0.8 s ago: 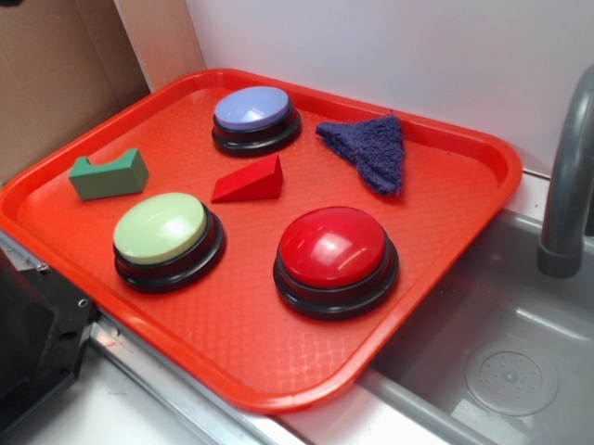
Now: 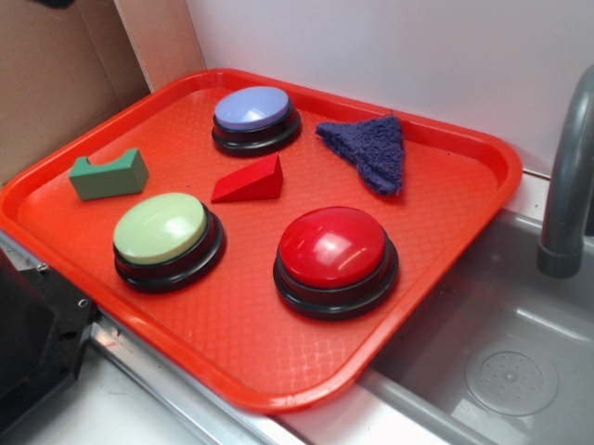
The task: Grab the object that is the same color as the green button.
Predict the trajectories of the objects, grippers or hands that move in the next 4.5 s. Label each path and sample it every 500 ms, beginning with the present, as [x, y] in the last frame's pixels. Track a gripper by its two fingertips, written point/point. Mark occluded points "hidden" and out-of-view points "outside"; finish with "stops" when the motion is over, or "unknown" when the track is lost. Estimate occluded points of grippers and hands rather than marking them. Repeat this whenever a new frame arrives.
green arch block: [110, 176] [110, 176] [110, 176] [110, 176] [110, 176] [110, 176] [110, 176] [107, 170] [97, 139] [87, 108]
black robot gripper: outside outside [82, 27]/[85, 0] [130, 52]/[128, 10] [85, 115]/[92, 62] [69, 155]/[81, 100] [73, 178]/[85, 129] [75, 192]/[87, 148] [68, 169]/[75, 128] [62, 146]/[64, 109]

